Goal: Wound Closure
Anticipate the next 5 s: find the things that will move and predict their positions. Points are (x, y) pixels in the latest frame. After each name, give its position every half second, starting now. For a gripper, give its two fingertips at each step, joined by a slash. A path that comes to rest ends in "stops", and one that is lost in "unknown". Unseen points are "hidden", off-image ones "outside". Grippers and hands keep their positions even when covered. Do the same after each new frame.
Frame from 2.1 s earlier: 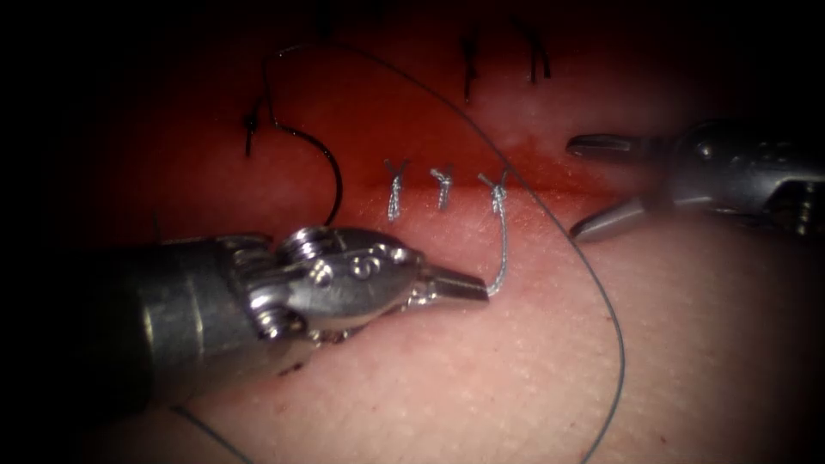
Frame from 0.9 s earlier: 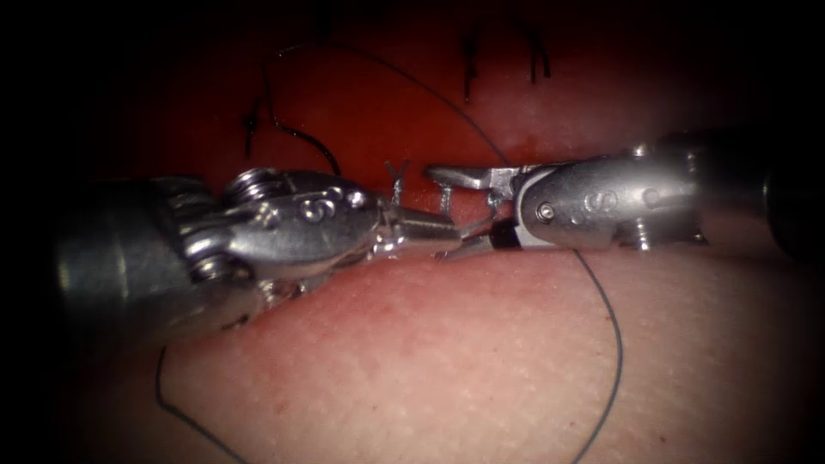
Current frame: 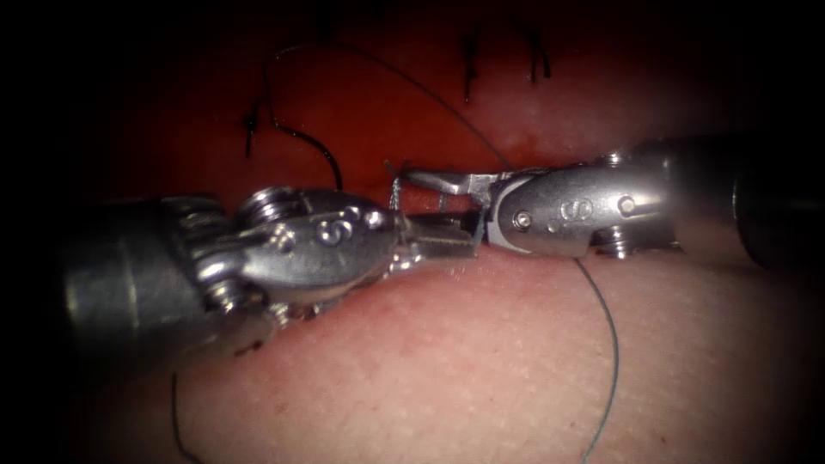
curved metal suture needle: (317, 191) (317, 191) (317, 191) (317, 191) (320, 190) (363, 148) (456, 89) (547, 94) (592, 125) (602, 150) (608, 153)
long grey suture thread: (432, 277) (425, 277) (425, 277) (425, 277) (425, 276) (436, 277) (471, 291) (521, 309) (545, 308) stops
short grey suture tail: (477, 236) (467, 283) (433, 347) (431, 359) (433, 351) (432, 350) (432, 348) (432, 348) hidden hidden hidden
left gripper: (474, 241)/(474, 253) (451, 294)/(453, 308) (394, 331)/(395, 386) (333, 270)/(338, 367) (289, 235)/(298, 281) (332, 214)/(335, 231) (424, 164)/(430, 184) (513, 180)/(524, 204) (559, 207)/(572, 228) (567, 223)/(580, 238) (569, 227)/(581, 242)
right gripper: (400, 174)/(410, 222) (458, 148)/(456, 196) (559, 72)/(548, 170) (594, 65)/(579, 161) (585, 78)/(573, 176) (557, 141)/(550, 206) (559, 224)/(555, 239) (652, 214)/(649, 228) (705, 153)/(682, 194) (682, 84)/(632, 151) (632, 62)/(577, 132)

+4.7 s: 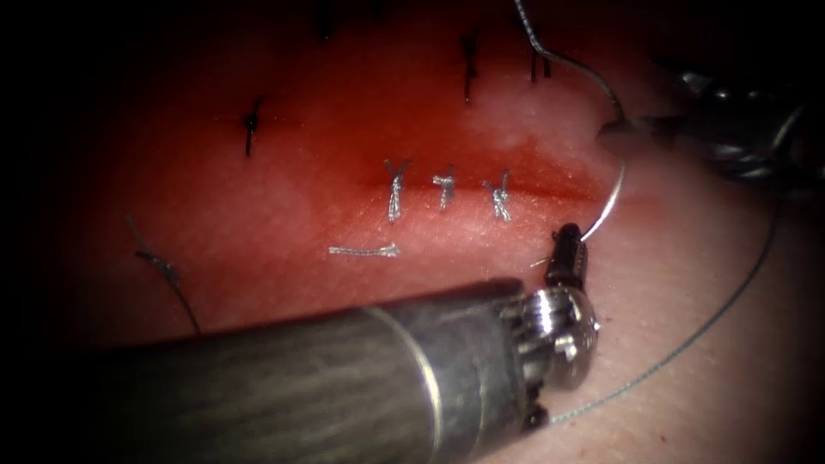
curved metal suture needle: (605, 153) (610, 153) (626, 162) (650, 154) (637, 145) (618, 142) (592, 160) (565, 186) (550, 200) (541, 208) (540, 207)
left gripper: (567, 226)/(581, 238) (570, 228)/(581, 244) (548, 188)/(565, 221) (508, 151)/(561, 255) (527, 187)/(554, 255) (521, 152)/(571, 244) (539, 151)/(584, 227) (574, 180)/(589, 211) (575, 191)/(581, 209) (568, 197)/(572, 211) (567, 196)/(569, 210)
right gripper: (660, 63)/(601, 134) (614, 61)/(561, 131) (603, 64)/(587, 86) (602, 58)/(596, 82) (585, 53)/(581, 76) (576, 47)/(572, 73) (553, 58)/(549, 88) (520, 78)/(517, 111) (520, 73)/(516, 142) (528, 66)/(519, 169) (528, 81)/(511, 167)

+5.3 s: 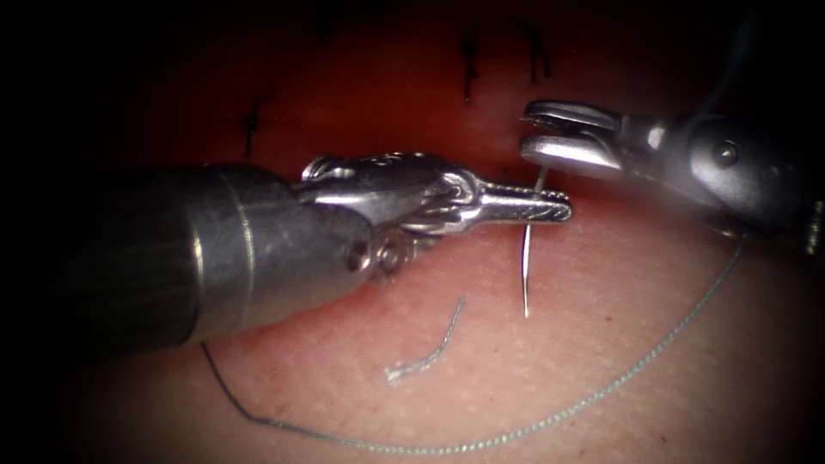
curved metal suture needle: (540, 210) (545, 201) (606, 144) (600, 119) (596, 108) (583, 107) (580, 112) (575, 133) (562, 183) (567, 202) (568, 198)
long grey suture thread: (548, 303) (548, 303) (548, 296) (543, 283) (539, 275) (531, 271) (525, 268) (516, 268) (496, 267) stops
left gripper: (569, 197)/(571, 213) (543, 184)/(570, 245) (491, 156)/(532, 289) (544, 213)/(562, 271) (565, 231)/(574, 254) (549, 218)/(562, 245) (554, 227)/(570, 262) (552, 224)/(570, 267) (549, 220)/(566, 262) (549, 223)/(567, 264) (554, 240)/(568, 273)
right gripper: (527, 110)/(522, 147) (540, 102)/(536, 134) (589, 64)/(584, 88) (593, 43)/(586, 69) (589, 37)/(581, 66) (576, 43)/(571, 68) (565, 53)/(558, 80) (550, 72)/(547, 95) (532, 121)/(528, 146) (538, 142)/(531, 166) (539, 144)/(532, 167)

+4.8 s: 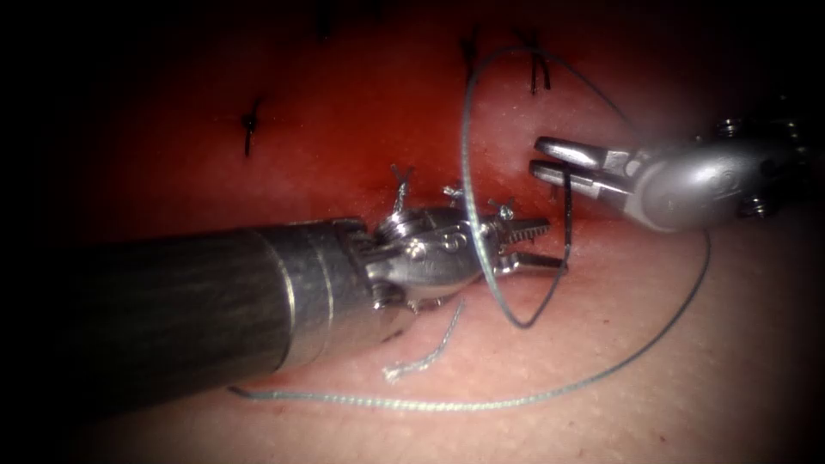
curved metal suture needle: (567, 201) (568, 195) (572, 174) (564, 154) (555, 152) (553, 159) (550, 166) (547, 195) (546, 217) (547, 214) (546, 206)
long grey suture thread: (500, 264) (502, 262) (503, 263) (495, 264) (490, 265) (490, 268) (490, 270) (480, 271) (474, 270) (480, 268) (486, 270)
left gripper: (549, 226)/(567, 266) (560, 261)/(568, 283) (563, 274)/(564, 289) (557, 265)/(556, 279) (553, 261)/(552, 274) (552, 265)/(552, 277) (552, 268)/(551, 281) (550, 271)/(549, 284) (547, 272)/(547, 285) stops
right gripper: (538, 144)/(531, 168) (540, 143)/(534, 167) (542, 128)/(537, 152) (530, 112)/(527, 136) (522, 109)/(519, 131) (521, 113)/(518, 131) (520, 117)/(517, 131) (508, 126)/(510, 156) (500, 127)/(509, 184) (501, 107)/(507, 180) (505, 102)/(502, 133)

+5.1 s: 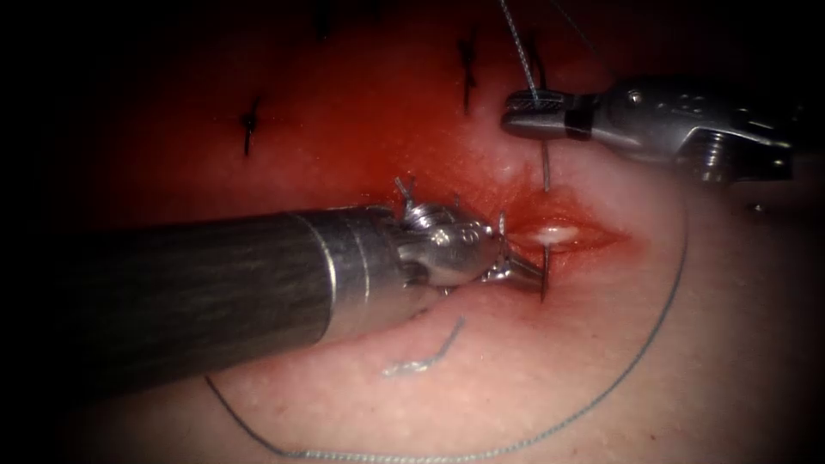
curved metal suture needle: (545, 204) (550, 229) (538, 253) (542, 232) (549, 227) (561, 223) (582, 248) (584, 262) (577, 97) (611, 9) (601, 148)
long grey suture thread: (487, 271) (495, 277) (499, 275) (504, 265) (509, 258) (512, 250) (517, 258) (518, 260) (503, 251) (496, 247) (503, 251)
left gripper: (544, 275)/(543, 289) (543, 276)/(541, 289) (525, 285)/(523, 300) (511, 281)/(510, 300) (544, 261)/(541, 301) (574, 250)/(573, 284) (593, 285)/(591, 308) (599, 308)/(596, 331) (605, 134)/(606, 166) (629, 10)/(633, 46) (630, 204)/(629, 233)
right gripper: (507, 102)/(503, 122) (520, 153)/(516, 169) (530, 149)/(542, 196) (559, 113)/(572, 164) (562, 128)/(574, 182) (564, 139)/(579, 193) (582, 146)/(601, 200) (578, 164)/(608, 215) (635, 157)/(655, 233) (633, 165)/(650, 245) (650, 139)/(670, 183)

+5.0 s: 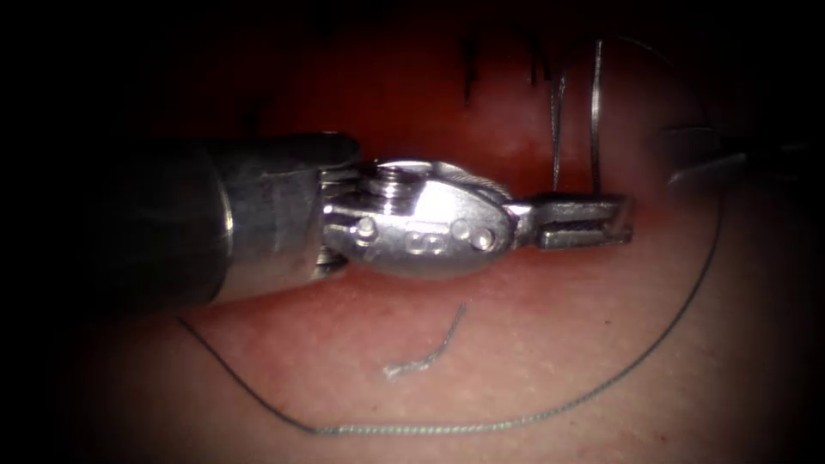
curved metal suture needle: (601, 148) (607, 168) (608, 169) (609, 170) (609, 170) (600, 185) (587, 163) (581, 143) (557, 168) (559, 173) (559, 175)
long grey suture thread: (503, 251) (505, 254) (505, 254) (505, 254) (505, 254) (505, 252) (508, 257) (509, 260) (509, 260) (514, 258) (519, 261)
left gripper: (630, 204)/(629, 233) (637, 229)/(634, 256) (640, 234)/(636, 261) (612, 227)/(609, 250) (564, 213)/(564, 229) (546, 207)/(542, 217) (545, 217)/(534, 231) (548, 213)/(535, 245) (544, 217)/(536, 245) (534, 202)/(532, 256) (552, 257)/(553, 284)
right gripper: (650, 139)/(670, 183) (605, 134)/(627, 156) (577, 145)/(595, 163) (572, 135)/(583, 152) (583, 111)/(585, 128) (577, 105)/(575, 125) (575, 75)/(571, 96) (580, 59)/(574, 80) (553, 89)/(547, 113) (550, 112)/(544, 135) (545, 117)/(539, 141)

